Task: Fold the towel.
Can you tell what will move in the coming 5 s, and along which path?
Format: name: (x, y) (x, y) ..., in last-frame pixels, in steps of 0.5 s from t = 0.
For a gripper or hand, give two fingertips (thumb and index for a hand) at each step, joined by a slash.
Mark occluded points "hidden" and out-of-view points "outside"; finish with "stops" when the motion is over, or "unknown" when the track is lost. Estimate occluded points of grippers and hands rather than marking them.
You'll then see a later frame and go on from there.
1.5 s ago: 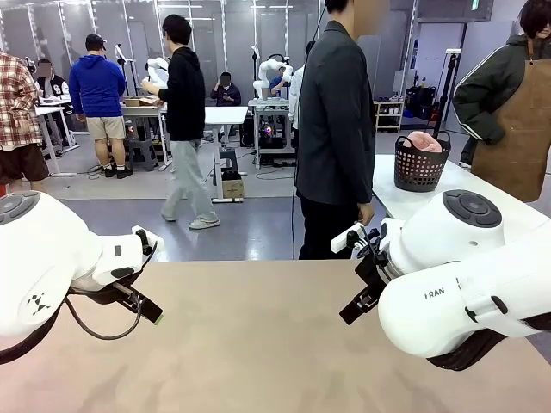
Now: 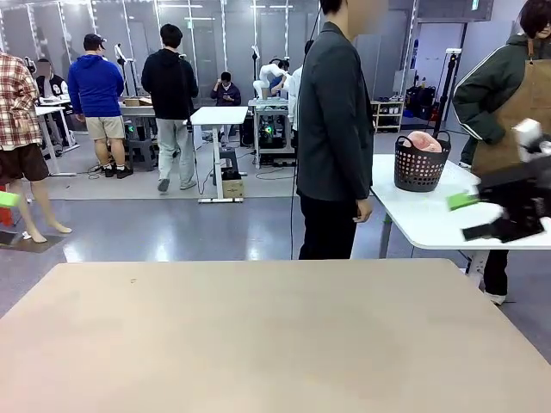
black perforated basket: (421, 163) (421, 163) (421, 163) (421, 163) (420, 163) (401, 165) (344, 191) (338, 214) (374, 244) (400, 262) (400, 262)
pink towel: (422, 156) (422, 156) (422, 156) (421, 156) (420, 156) (398, 157) (343, 182) (337, 204) (375, 234) (397, 242) (345, 210)
hand on the left: (369, 213)/(357, 221) (377, 198)/(366, 207) (384, 183)/(375, 193) (393, 163)/(389, 176) (406, 138)/(412, 154) (381, 153)/(391, 163) (308, 166)/(315, 183) (295, 177)/(298, 197) (351, 202)/(367, 210) (388, 208)/(407, 206) (319, 178)/(324, 183)
hand on the right: outside outside outside outside (399, 132)/(406, 135) (374, 138)/(385, 138) (342, 155)/(352, 157) (346, 172)/(359, 175) (381, 196)/(398, 202) (404, 210)/(428, 221) (405, 210)/(433, 226)

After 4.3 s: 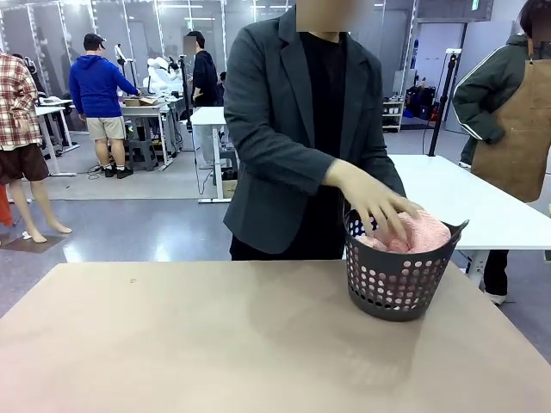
pink towel: (402, 254) (390, 224) (277, 188) (262, 226) (246, 264) (246, 268) (256, 249) (266, 229) (257, 229) (244, 233) (244, 237)
hand on the left: (393, 219)/(418, 218) (381, 191)/(391, 188) (226, 158)/(224, 176) (254, 207)/(249, 224) (282, 257)/(275, 272) (272, 258)/(266, 273) (238, 229)/(234, 244) (204, 199)/(202, 215) (179, 182)/(178, 196) (157, 169)/(157, 179) (151, 171)/(150, 183)
hand on the right: (405, 211)/(426, 219) (403, 209)/(431, 225) (408, 213)/(436, 228) (382, 213)/(400, 227) (356, 213)/(364, 226) (337, 203)/(340, 214) (324, 186)/(323, 196) (310, 169)/(306, 177) (317, 160)/(308, 171) (330, 153)/(314, 168) (341, 162)/(327, 178)

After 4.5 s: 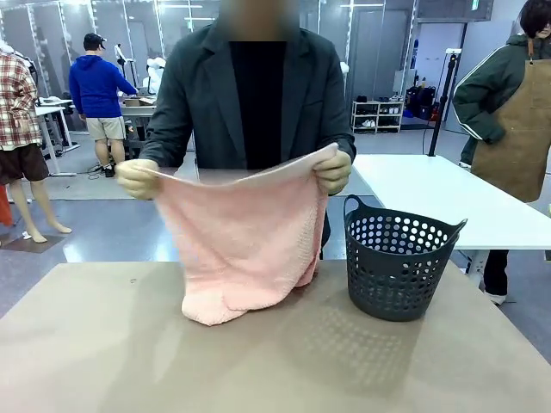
pink towel: (244, 233) (244, 237) (245, 242) (248, 245) (250, 242) (249, 243) (248, 243) (246, 243) stops
left gripper: outside outside outside outside outside outside outside (46, 188)/(46, 157) (51, 173)/(59, 134) (95, 166)/(108, 128) (130, 169)/(144, 135)
right gripper: outside outside outside outside outside outside outside (439, 172)/(437, 152) (432, 171)/(427, 150) (397, 169)/(384, 142) (366, 170)/(351, 141)
hand on the left: (157, 169)/(157, 179) (151, 171)/(150, 183) (146, 174)/(143, 186) (146, 174)/(142, 187) (144, 169)/(141, 183) (141, 171)/(138, 185) (138, 171)/(136, 185) (135, 171)/(133, 186) (134, 171)/(132, 186) (134, 169)/(132, 183) (133, 165)/(131, 179)
hand on the right: (330, 153)/(314, 168) (341, 162)/(327, 178) (352, 171)/(341, 188) (362, 180)/(354, 198) (366, 174)/(358, 192) (365, 175)/(358, 193) (366, 175)/(359, 192) (366, 175)/(360, 192) (366, 175)/(360, 193) (366, 174)/(361, 192) (366, 172)/(361, 189)

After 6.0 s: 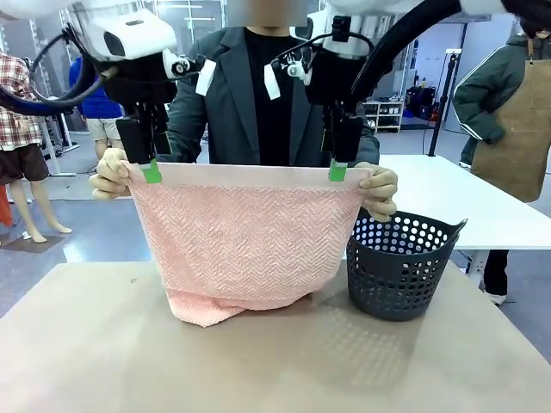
left gripper: (154, 182)/(164, 154) (163, 198)/(170, 172) (169, 200)/(172, 185) (171, 197)/(173, 192) stops
right gripper: (337, 181)/(326, 151) (331, 201)/(325, 174) (329, 209)/(326, 191) (328, 204)/(327, 198) stops
hand on the left: (129, 160)/(127, 175) (131, 155)/(127, 172) (135, 154)/(126, 171) (137, 156)/(125, 171) (137, 158)/(121, 172) (138, 160)/(116, 173) (183, 232)/(180, 248) (235, 256)/(245, 270) (255, 229)/(267, 239) (265, 197)/(278, 206) (267, 173)/(280, 181)
hand on the right: (362, 167)/(360, 183) (362, 165)/(359, 181) (363, 164)/(359, 180) (362, 164)/(360, 178) (356, 162)/(366, 176) (351, 160)/(372, 173) (328, 226)/(328, 242) (317, 247)/(308, 263) (315, 217)/(303, 230) (309, 184)/(299, 195) (294, 157)/(298, 170)

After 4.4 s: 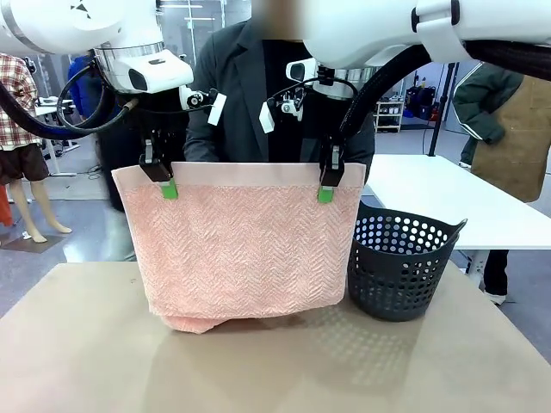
hand on the left: (265, 202)/(278, 211) (266, 178)/(279, 186) (262, 165)/(273, 174) (262, 158)/(260, 169) (184, 162)/(179, 176) (141, 157)/(134, 173) (138, 153)/(134, 165) (134, 157)/(132, 183) (140, 157)/(141, 174) (141, 156)/(142, 173) (144, 153)/(143, 171)
hand on the right: (313, 189)/(300, 200) (297, 162)/(298, 175) (286, 148)/(294, 164) (288, 168)/(280, 177) (305, 142)/(298, 149) (313, 157)/(313, 171) (341, 156)/(362, 174) (354, 162)/(347, 180) (355, 162)/(348, 176) stops

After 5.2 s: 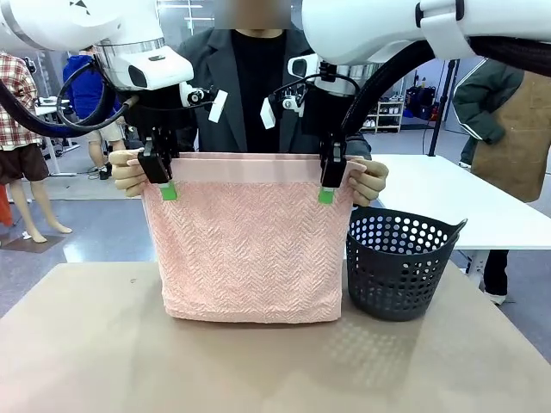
left gripper: (170, 200)/(174, 182) (158, 182)/(167, 156) (164, 160)/(172, 131) (169, 164)/(177, 135) (173, 175)/(179, 153) (176, 186)/(180, 173) (179, 182)/(181, 177) stops
right gripper: (325, 203)/(325, 186) (329, 183)/(326, 156) (326, 167)/(322, 137) (323, 174)/(319, 144) (321, 183)/(319, 161) (319, 190)/(319, 178) (319, 184)/(319, 178) stops
hand on the left: (145, 151)/(144, 169) (148, 151)/(148, 167) (154, 148)/(149, 163) (149, 143)/(146, 157) (146, 144)/(144, 158) (143, 147)/(142, 161) (147, 144)/(144, 159) (153, 187)/(151, 203) (160, 240)/(160, 259) (167, 283)/(168, 302) (170, 281)/(173, 298)
hand on the right: (356, 159)/(350, 174) (357, 156)/(353, 171) (357, 154)/(349, 168) (359, 153)/(351, 163) (360, 153)/(354, 164) (361, 154)/(356, 166) (359, 152)/(355, 162) (352, 190)/(349, 202) (342, 237)/(341, 253) (336, 275)/(336, 293) (338, 274)/(339, 293)

